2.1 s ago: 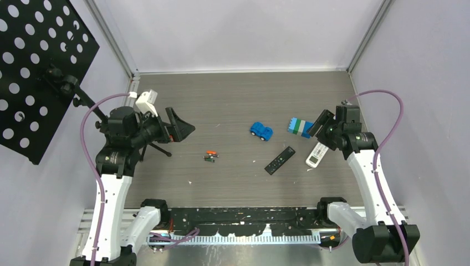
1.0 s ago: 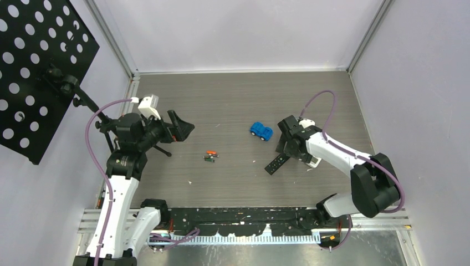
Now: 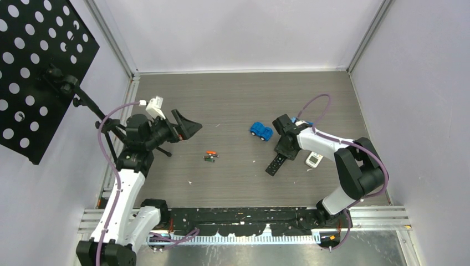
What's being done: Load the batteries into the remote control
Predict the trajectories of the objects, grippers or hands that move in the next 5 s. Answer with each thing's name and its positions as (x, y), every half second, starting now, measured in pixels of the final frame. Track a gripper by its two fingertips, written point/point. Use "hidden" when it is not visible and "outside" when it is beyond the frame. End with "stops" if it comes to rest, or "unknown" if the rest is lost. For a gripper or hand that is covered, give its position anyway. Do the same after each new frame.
black remote control: (279, 160) (263, 153) (245, 144) (242, 138) (241, 139) (236, 141) (233, 145) (231, 144) (231, 134) (231, 126) (230, 129)
robot's left gripper: (187, 127)/(201, 124) (223, 146)/(235, 142) (238, 148)/(248, 139) (247, 145)/(250, 137) (245, 145)/(249, 142) (233, 150)/(240, 152) (227, 151)/(234, 155) (229, 147)/(234, 151) (230, 141)/(248, 149) (234, 133)/(248, 132) (243, 136)/(245, 135)
robot's right gripper: (280, 153)/(288, 157) (261, 146)/(268, 151) (244, 131)/(248, 135) (242, 126)/(244, 131) (241, 125)/(247, 134) (245, 125)/(253, 133) (241, 132)/(248, 141) (240, 133)/(241, 135) (238, 123)/(239, 125) (239, 112)/(239, 113) (241, 110)/(242, 111)

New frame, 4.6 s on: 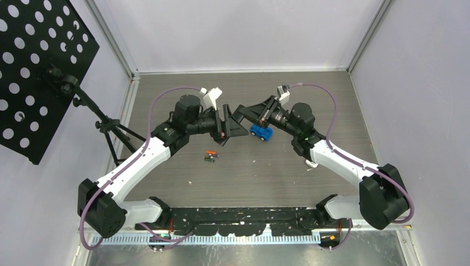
black remote control: (231, 125) (230, 131) (230, 137) (229, 142) (228, 144) (228, 139) (235, 123) (245, 102) (242, 96) (241, 98) (237, 109)
black battery cover: (238, 114) (238, 120) (238, 126) (238, 131) (237, 133) (238, 130) (247, 119) (259, 105) (257, 101) (255, 103) (248, 118)
robot's left gripper: (238, 134)/(248, 132) (243, 136)/(244, 136) (238, 148)/(239, 148) (235, 152)/(236, 154) (235, 155)/(235, 156) (234, 151)/(235, 160) (232, 130)/(240, 137) (238, 110)/(239, 106) (239, 96)/(239, 92) (241, 95)/(241, 93) (239, 100)/(239, 99)
robot's right gripper: (239, 111)/(240, 112) (242, 110)/(242, 111) (236, 117)/(238, 118) (238, 136)/(239, 134) (233, 141)/(233, 138) (231, 139)/(231, 138) (238, 121)/(239, 120) (250, 103)/(250, 104) (247, 98)/(247, 99) (244, 101)/(244, 103) (244, 112)/(247, 115)

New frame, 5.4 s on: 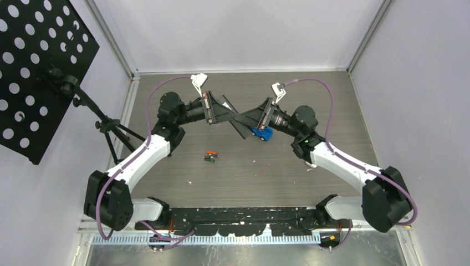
black remote control: (235, 117) (233, 117) (232, 116) (228, 113) (221, 106) (219, 103) (219, 104) (220, 105) (218, 101) (217, 105) (220, 116)
black battery cover: (244, 129) (241, 130) (241, 129) (238, 126) (233, 117) (231, 112) (231, 113) (236, 112) (233, 116) (217, 135) (214, 133)
robot's left gripper: (239, 114)/(239, 114) (237, 116)/(238, 115) (235, 113)/(236, 112) (230, 109)/(230, 109) (224, 102)/(224, 101) (223, 100)/(223, 99) (222, 99)/(223, 98) (228, 106)/(228, 105) (220, 98)/(221, 97) (220, 103)/(221, 102) (224, 115)/(225, 114)
robot's right gripper: (235, 117)/(236, 118) (233, 121)/(232, 122) (233, 122)/(233, 123) (234, 122)/(234, 123) (236, 121)/(235, 122) (228, 110)/(227, 115) (227, 109)/(227, 110) (236, 116)/(235, 117) (240, 113)/(241, 119) (242, 117)/(246, 124) (237, 131)/(243, 133)

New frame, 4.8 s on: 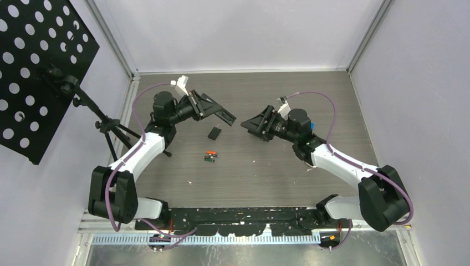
black remote control: (217, 109) (225, 122) (228, 118) (227, 114) (216, 120) (201, 128) (187, 135) (182, 137) (179, 137) (176, 137) (175, 137)
robot's left gripper: (221, 108)/(222, 107) (230, 121)/(230, 121) (232, 119)/(233, 119) (230, 109)/(230, 106) (231, 108)/(231, 108) (203, 115)/(205, 115) (184, 129)/(186, 129) (182, 130)/(185, 129) (178, 130)/(181, 129) (172, 131)/(175, 130) (172, 131)/(175, 130)
robot's right gripper: (242, 124)/(248, 130) (232, 135)/(236, 135) (228, 134)/(229, 134) (228, 127)/(228, 127) (223, 127)/(224, 129) (220, 142)/(227, 142) (211, 158)/(218, 157) (209, 159)/(219, 158) (203, 162)/(219, 160) (206, 160)/(222, 158) (208, 159)/(218, 158)

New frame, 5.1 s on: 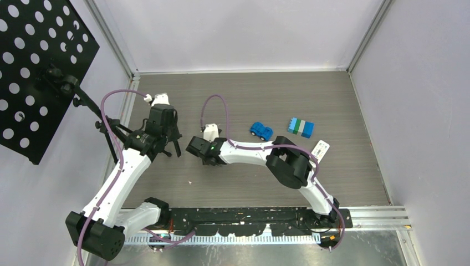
black remote control: (175, 137) (176, 137) (179, 137) (181, 136) (182, 136) (182, 136) (182, 136) (182, 136) (183, 136) (197, 132) (217, 124)
green and black battery: hidden hidden (242, 158) (250, 158) (252, 158) (252, 159) (253, 159) hidden hidden (250, 137) hidden
robot's left gripper: (173, 131)/(176, 130) (174, 131)/(177, 130) (178, 130)/(181, 129) (180, 129)/(183, 128) (180, 128)/(183, 128) (181, 128)/(184, 127) (182, 128)/(184, 128) (182, 128)/(185, 128) (182, 129)/(185, 128) (199, 124)/(201, 124) (221, 117)/(222, 117)
robot's right gripper: (210, 159)/(217, 158) (218, 161)/(220, 161) (241, 155)/(243, 155) (253, 153)/(256, 153) (251, 145)/(260, 146) (258, 154)/(264, 147) (257, 157)/(262, 149) (250, 156)/(255, 147) (250, 152)/(252, 149) (253, 143)/(254, 143) (227, 130)/(228, 129)

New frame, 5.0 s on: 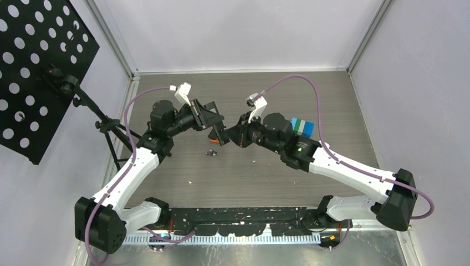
black remote control: (217, 123) (219, 122) (220, 121) (220, 120) (221, 119) (221, 116) (221, 112) (219, 110) stops
green and black battery: hidden (225, 133) (225, 132) (226, 131) (227, 130) (228, 128) (230, 125) hidden hidden hidden hidden
robot's left gripper: (221, 117)/(222, 116) (225, 115)/(225, 114) (225, 114)/(226, 113) (226, 114)/(226, 113) (225, 113)/(226, 112) (226, 109)/(226, 108) (225, 105)/(225, 104) (223, 103)/(224, 102) (223, 102)/(224, 102) stops
robot's right gripper: (226, 131)/(227, 130) (225, 129)/(226, 128) (225, 131)/(226, 130) (224, 134)/(228, 131) (222, 133)/(235, 126) (230, 118)/(244, 122) (230, 111)/(240, 121) (221, 114)/(230, 125) (222, 113)/(227, 120) (222, 111)/(224, 115) (218, 115)/(224, 121)

